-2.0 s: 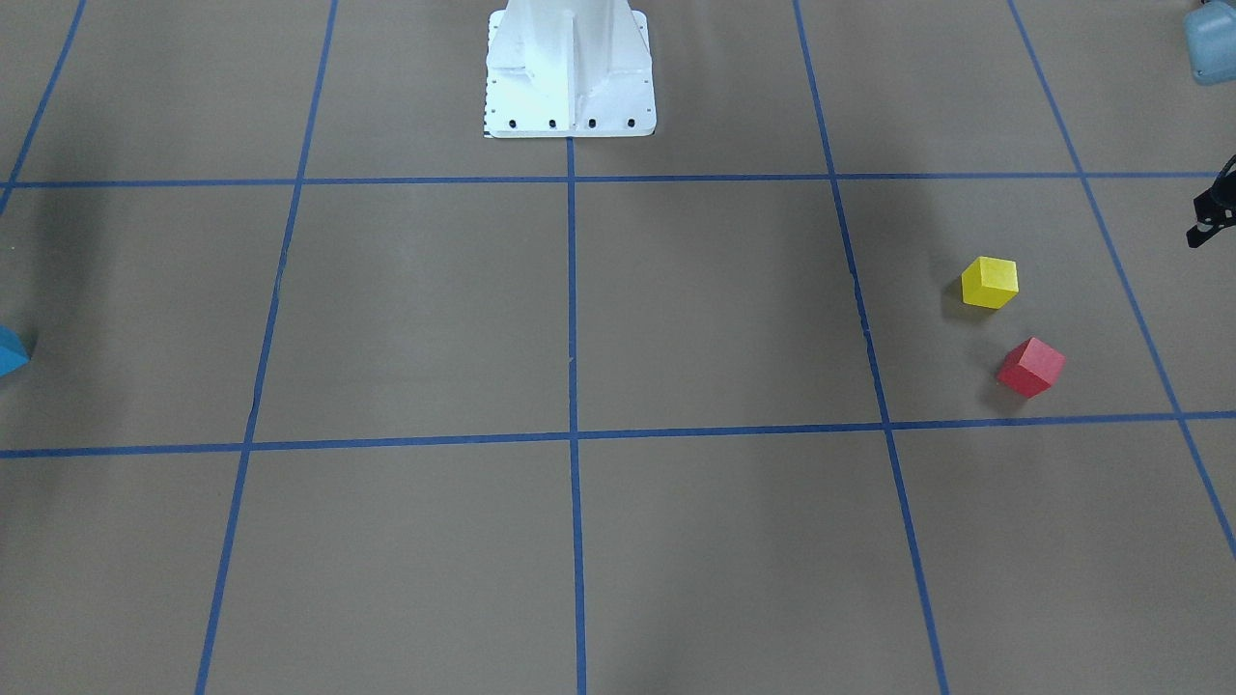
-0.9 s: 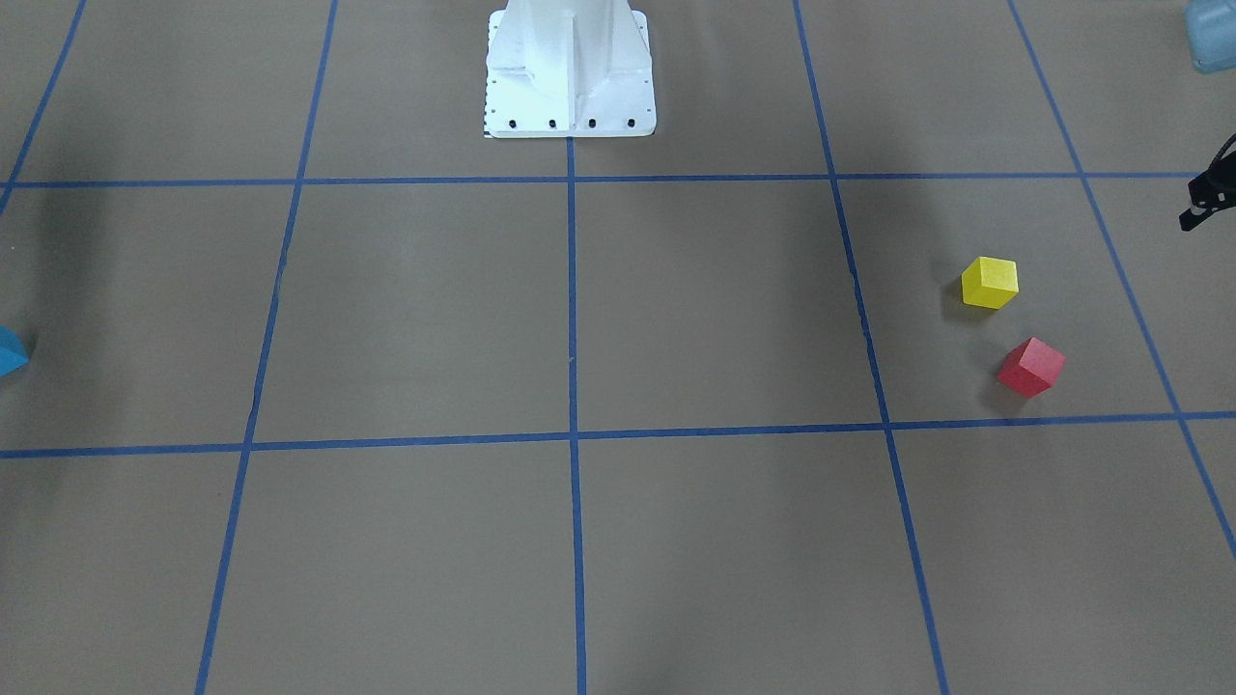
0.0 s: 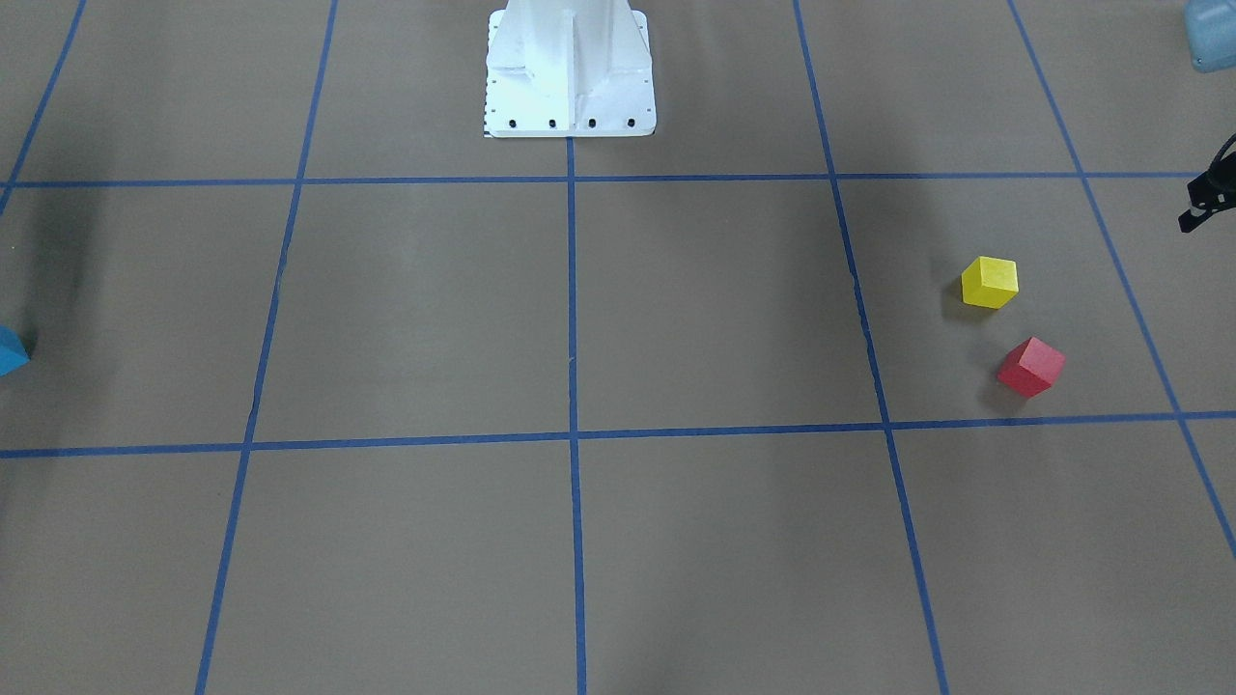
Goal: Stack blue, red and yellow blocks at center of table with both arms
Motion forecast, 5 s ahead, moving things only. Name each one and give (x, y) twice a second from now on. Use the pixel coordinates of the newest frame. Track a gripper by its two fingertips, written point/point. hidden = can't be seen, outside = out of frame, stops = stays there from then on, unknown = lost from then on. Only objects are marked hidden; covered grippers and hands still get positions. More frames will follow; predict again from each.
blue block: (2, 351) (2, 351) (2, 352) (4, 360) (5, 368) (51, 373) (200, 369) (425, 360) (545, 357) (553, 360) (562, 363)
robot's right gripper: outside outside (10, 321)/outside (21, 326)/outside (7, 342)/outside (59, 360)/(17, 377) (295, 349)/(255, 358) (504, 334)/(465, 335) (576, 358)/(537, 356) (585, 367)/(546, 366) (586, 366)/(547, 365)

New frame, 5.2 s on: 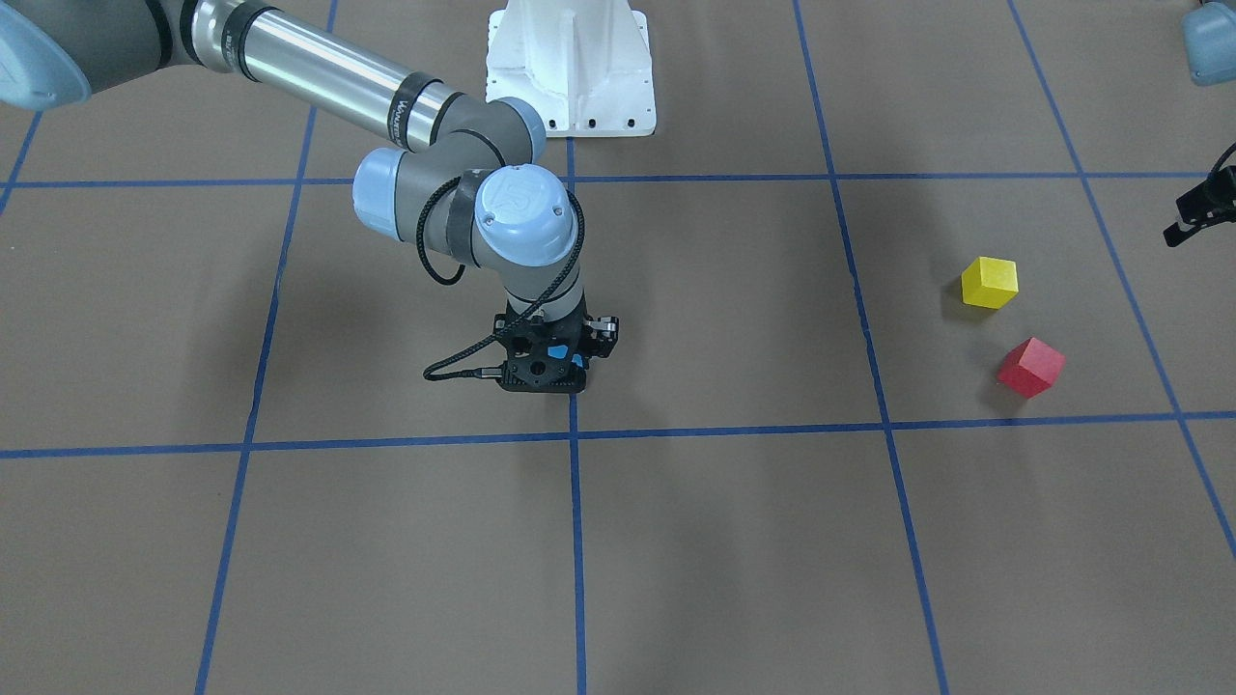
red block: (1029, 367) (1029, 367) (1029, 367) (1029, 367) (1029, 367) (1029, 367) (1026, 368) (1022, 371) (1017, 374) (900, 359) (729, 337)
robot's left gripper: outside/(1179, 239) outside/(1179, 239) (1215, 256)/(1142, 248) (1170, 311)/(1095, 295) (1116, 372)/(1047, 345) (1070, 381)/(1006, 350) (1069, 383)/(1007, 350) (1062, 381)/(1014, 354) (1034, 387)/(996, 370) (879, 385)/(839, 378) (716, 343)/(673, 345)
robot's right gripper: (586, 364)/(548, 363) (592, 361)/(542, 361) (597, 357)/(527, 360) (480, 331)/(408, 336) (420, 318)/(349, 324) (417, 318)/(346, 324) (416, 319)/(345, 325) (416, 318)/(346, 324) (401, 313)/(330, 319) (292, 320)/(219, 328) (180, 322)/(104, 333)

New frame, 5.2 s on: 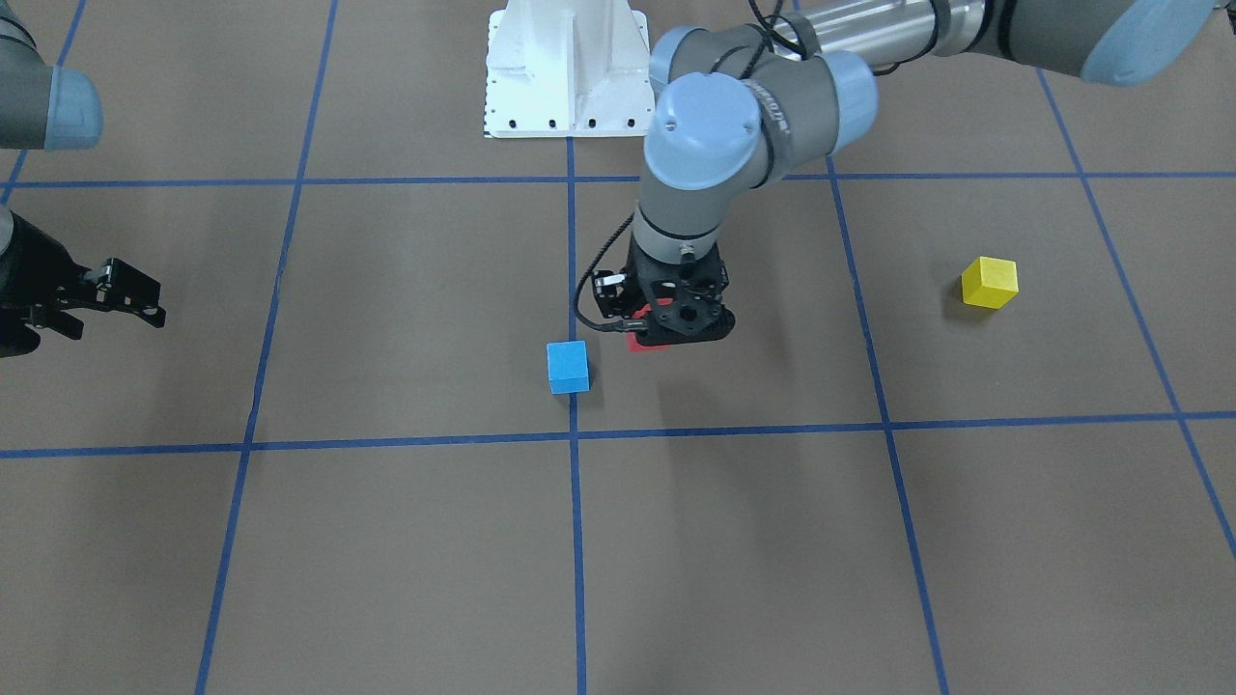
red block: (649, 326) (619, 331) (588, 336) (568, 341) (567, 345) stops
robot's left gripper: (660, 323)/(617, 328) (600, 323)/(558, 329) (595, 335)/(553, 339) (589, 344)/(547, 348) (587, 349)/(545, 353) stops

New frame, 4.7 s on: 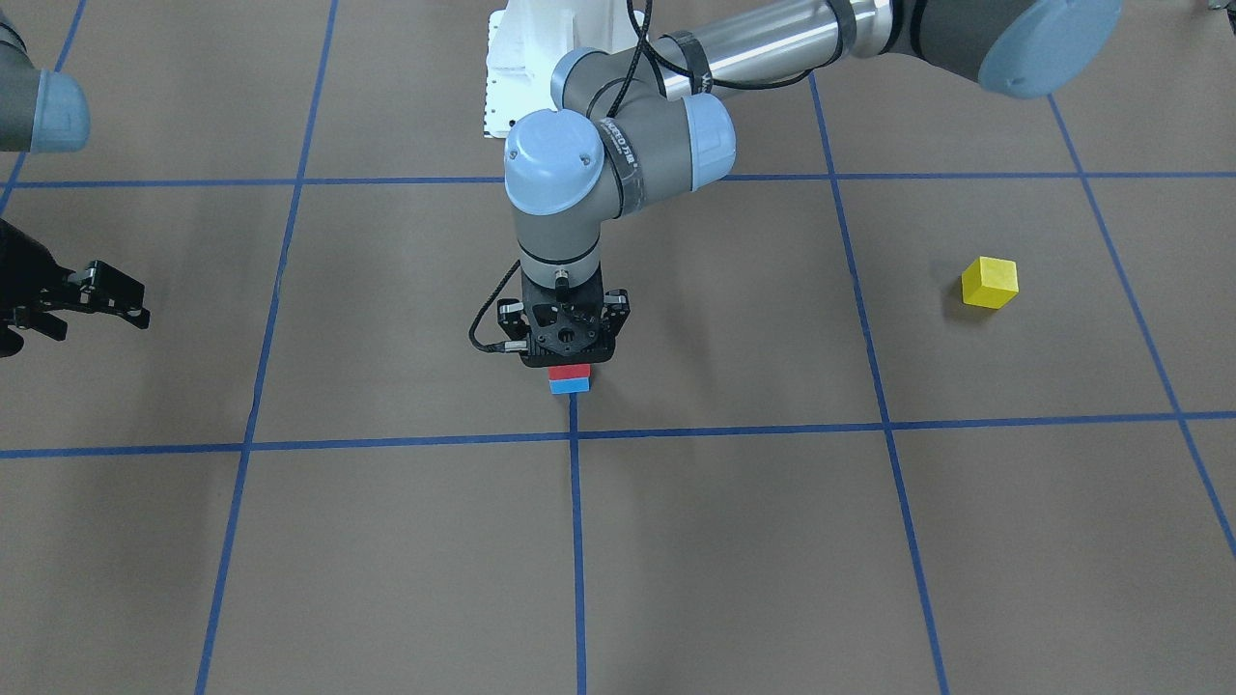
yellow block: (989, 282) (989, 282) (989, 282) (989, 282) (989, 282) (989, 282) (989, 283) (986, 283) (981, 280) (976, 278) (874, 273)
robot's left gripper: (589, 356)/(547, 359) (595, 354)/(542, 358) (608, 339)/(534, 344) (754, 298)/(679, 292) (977, 294)/(904, 279) (1054, 308)/(983, 290) (1042, 305)/(976, 288) (1040, 296)/(975, 283) (1036, 293)/(975, 284) (1001, 287)/(965, 280) (940, 276)/(903, 267)

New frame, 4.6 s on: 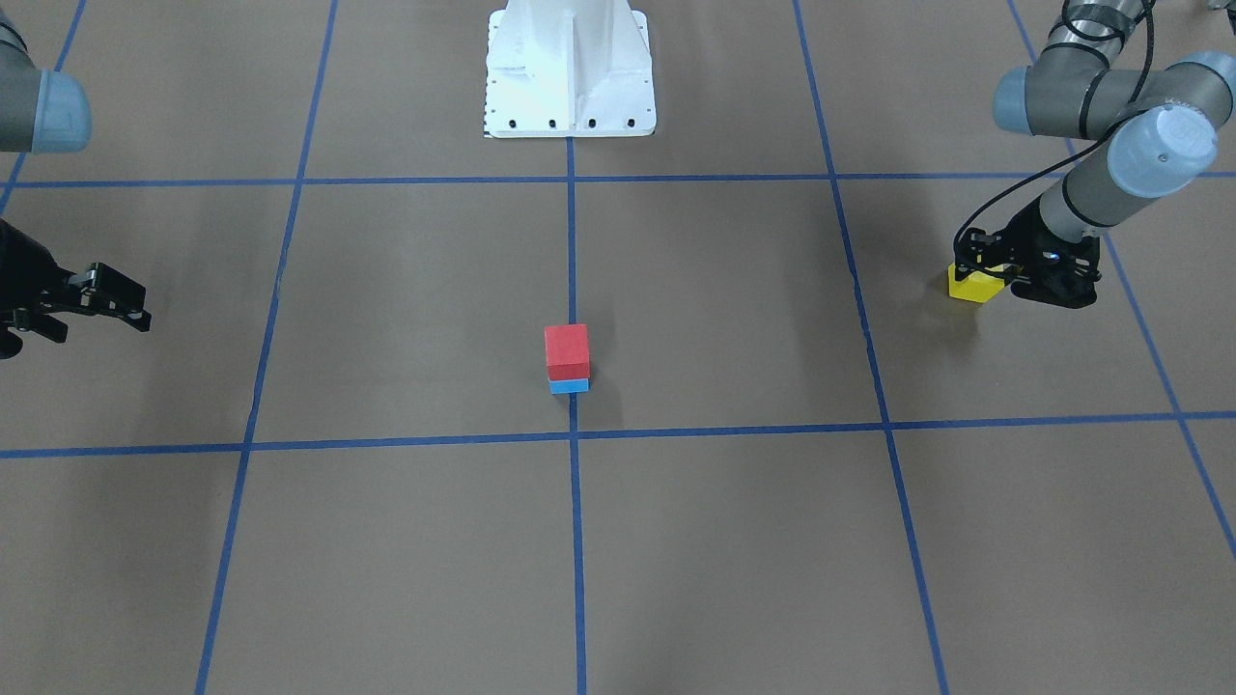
yellow block: (975, 278) (859, 272) (751, 276) (658, 295) (564, 314) (562, 321) (562, 327) stops
robot's left gripper: (996, 285)/(961, 278) (929, 277)/(891, 267) (741, 288)/(696, 284) (604, 318)/(554, 316) (588, 330)/(541, 329) (587, 339)/(540, 339) (587, 342)/(541, 344) stops

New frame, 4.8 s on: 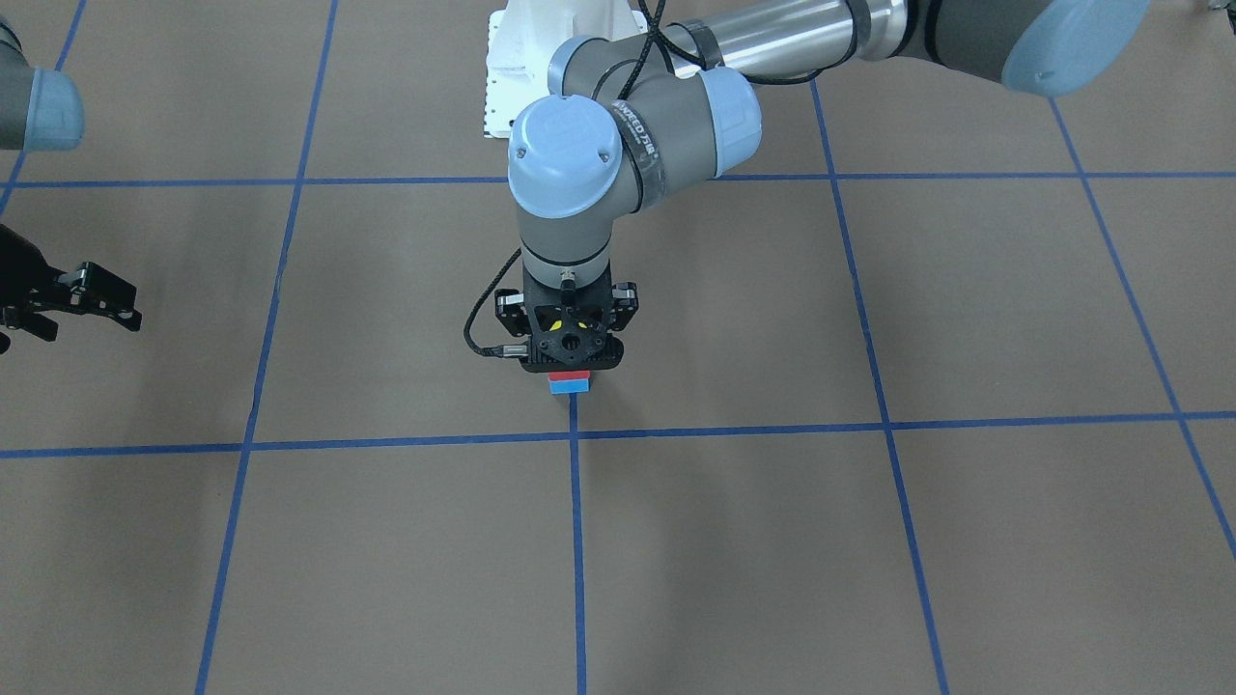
robot's left gripper: (592, 346)/(546, 348) (591, 345)/(545, 347) (590, 343)/(545, 346) (590, 342)/(542, 344) (604, 337)/(526, 340) (665, 299)/(585, 297) (927, 295)/(845, 281) (1227, 297)/(1140, 281) outside stops
robot's right gripper: (137, 325)/(60, 335) (137, 325)/(60, 335) (137, 326)/(60, 335) (137, 326)/(60, 336) (138, 326)/(61, 336) (127, 328)/(49, 337) (25, 320)/outside outside outside stops

